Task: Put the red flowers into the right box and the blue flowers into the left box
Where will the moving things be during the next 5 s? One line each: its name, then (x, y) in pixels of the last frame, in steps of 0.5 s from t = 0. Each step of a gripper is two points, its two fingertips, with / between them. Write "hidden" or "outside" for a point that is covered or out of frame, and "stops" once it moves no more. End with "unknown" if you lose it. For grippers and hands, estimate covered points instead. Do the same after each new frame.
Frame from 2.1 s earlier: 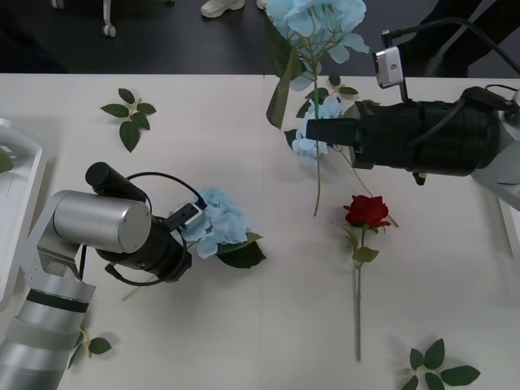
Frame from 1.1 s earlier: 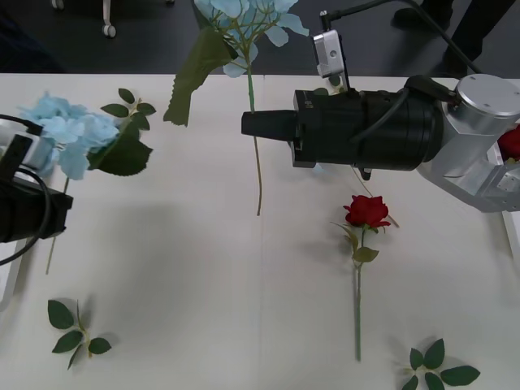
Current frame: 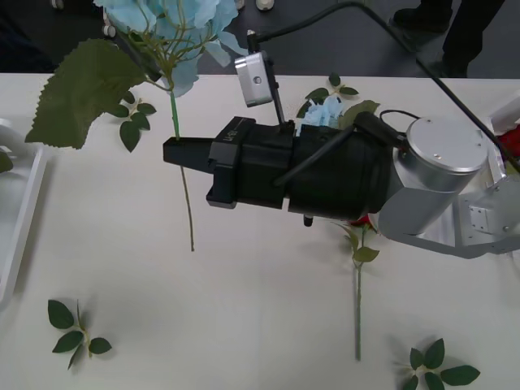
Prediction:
blue hydrangea flower: (148, 93) (110, 99) (104, 99) (104, 99) (104, 99) (108, 99) (112, 99) (114, 99) (103, 94) (47, 107) hidden
robot's left gripper: outside outside (21, 174)/outside (76, 185)/(61, 179) (101, 223)/(99, 184) (135, 229)/(136, 188) (159, 212)/(158, 188) (163, 202)/(163, 202) (156, 198)/(156, 198) (105, 187)/(105, 187) outside
robot's right gripper: (162, 147)/(162, 147) (123, 159)/(123, 159) (121, 157)/(122, 157) (122, 157)/(122, 157) (122, 157)/(122, 157) (122, 157)/(122, 157) (122, 157)/(122, 157) (121, 158)/(121, 158) (109, 165)/(132, 151) (98, 172)/(140, 146) (146, 159)/(180, 134)

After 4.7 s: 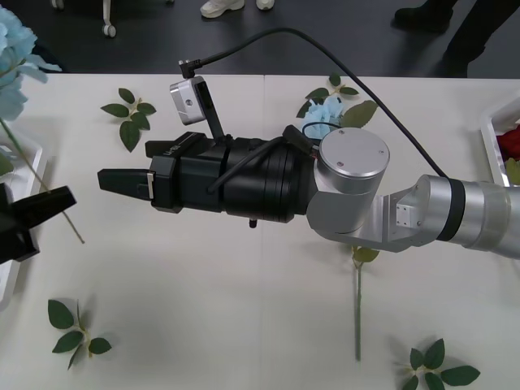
blue hydrangea flower: (15, 118) hidden hidden hidden (6, 171) stops
robot's left gripper: (63, 196)/(63, 196) outside outside outside outside outside (17, 242)/(2, 234) (34, 259)/(24, 223) (43, 253)/(38, 204) (51, 238)/(54, 187) (64, 234)/(70, 183)
robot's right gripper: (99, 175)/(141, 149) (184, 129)/(215, 104) (234, 122)/(264, 114) (272, 153)/(300, 140) (272, 160)/(299, 139) (285, 163)/(315, 148) (310, 188)/(338, 166) (348, 191)/(377, 173) (341, 180)/(371, 165) (343, 185)/(374, 170) (323, 183)/(353, 171)

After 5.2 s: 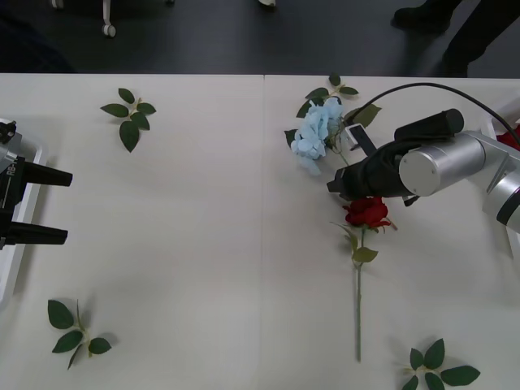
blue hydrangea flower: (335, 150) (327, 154) (352, 80) (327, 75) (265, 81) (169, 94) (93, 119) (67, 108) stops
red rose: (362, 262) (350, 267) (357, 268) stops
robot's left gripper: (64, 234)/(70, 183) (64, 234)/(70, 183) (64, 234)/(70, 183) (64, 234)/(70, 183) (66, 234)/(71, 184) (72, 230)/(82, 184) (99, 239)/(112, 203) (117, 230)/(127, 202) (112, 214)/(126, 184) (146, 204)/(155, 179) (161, 191)/(163, 185)
robot's right gripper: (331, 187)/(349, 179) (341, 181)/(341, 181) (367, 115)/(367, 115) (374, 100)/(374, 100) (295, 146)/(295, 146) (209, 134)/(209, 134) (135, 167)/(135, 167) (110, 162)/(110, 162) stops

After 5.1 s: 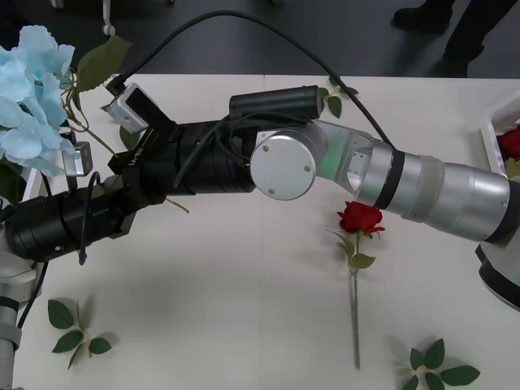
blue hydrangea flower: (67, 111) (72, 108) (59, 107) (19, 122) (5, 208) (22, 183) (45, 176) (69, 180) (74, 180) stops
robot's left gripper: (162, 188)/(162, 186) (162, 187)/(162, 187) (154, 189)/(154, 188) (79, 200)/(79, 200) (2, 210)/(1, 209) outside outside outside (33, 193)/outside (66, 190)/(21, 195) (86, 195)/(44, 203)
robot's right gripper: (110, 163)/(110, 162) (107, 168)/(114, 157) (94, 185)/(125, 140) (109, 153)/(143, 113) (254, 130)/(272, 102) (317, 214)/(342, 201) (334, 268)/(368, 258) (332, 273)/(372, 271) (337, 274)/(378, 274) (337, 271)/(380, 278) (346, 290)/(392, 292)

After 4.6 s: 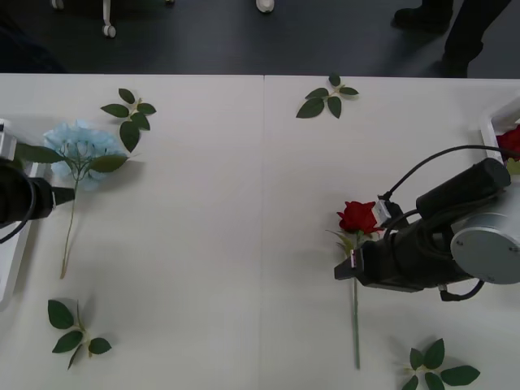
blue hydrangea flower: (74, 180) (74, 180) (74, 180) (75, 179) (67, 173) (18, 164) hidden hidden hidden hidden hidden
red rose: (357, 268) (357, 268) (357, 268) (357, 268) (357, 268) (357, 268) (364, 268) (392, 247) (453, 193) hidden hidden
robot's left gripper: (69, 194)/(24, 199) (92, 194)/(50, 202) (97, 193)/(57, 202) (89, 202)/(80, 203) (75, 194)/(75, 194) (13, 198)/(12, 198) outside outside outside outside outside
robot's right gripper: (338, 274)/(383, 281) (343, 288)/(388, 291) (343, 283)/(388, 287) (344, 293)/(389, 298) (338, 286)/(382, 290) (344, 291)/(377, 295) (365, 296)/(365, 296) (375, 290)/(376, 291) (455, 221)/(455, 221) outside outside

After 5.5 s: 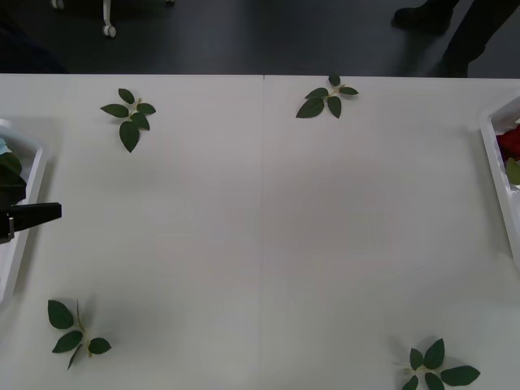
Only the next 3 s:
robot's left gripper: (59, 209)/(30, 192) (76, 207)/(64, 165) (94, 206)/(96, 156) (101, 212)/(103, 161) stops
robot's right gripper: outside outside outside outside (432, 169)/(451, 141) (392, 192)/(390, 149) (366, 211)/(358, 166)

